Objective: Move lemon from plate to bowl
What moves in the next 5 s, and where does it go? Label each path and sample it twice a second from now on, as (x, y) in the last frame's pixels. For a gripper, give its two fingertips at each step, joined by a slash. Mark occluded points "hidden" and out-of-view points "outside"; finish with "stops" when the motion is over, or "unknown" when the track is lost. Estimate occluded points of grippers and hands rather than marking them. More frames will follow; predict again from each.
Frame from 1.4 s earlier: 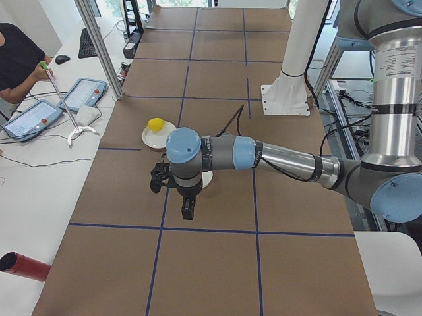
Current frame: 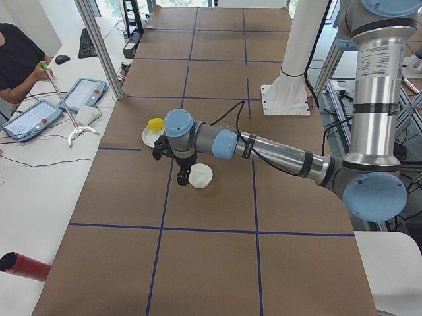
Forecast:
yellow lemon: (156, 124) (156, 124) (156, 124) (156, 124) (156, 124) (155, 123) (154, 121) (161, 127) (178, 142) (194, 156) (195, 162)
black robot gripper: (182, 185)/(185, 176) (177, 141)/(177, 135) (166, 126)/(166, 120) (160, 125)/(161, 119) (156, 126)/(157, 120) (155, 126)/(156, 119) (155, 125)/(155, 118) (162, 132)/(162, 125) (178, 147)/(179, 139) (194, 162)/(195, 152) (196, 167)/(197, 158)

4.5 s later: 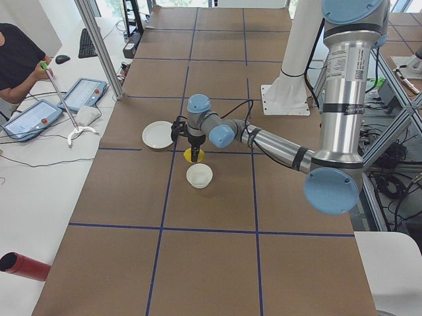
yellow lemon: (194, 155) (195, 162) (197, 168) (198, 174) hidden hidden hidden hidden hidden hidden hidden
black robot gripper: (194, 161)/(195, 152) (196, 167)/(197, 158) (198, 173)/(199, 164) (200, 179)/(201, 171) (195, 195)/(197, 185) (190, 210)/(193, 200) (187, 223)/(191, 213) (190, 233)/(193, 222) (188, 235)/(191, 223) stops

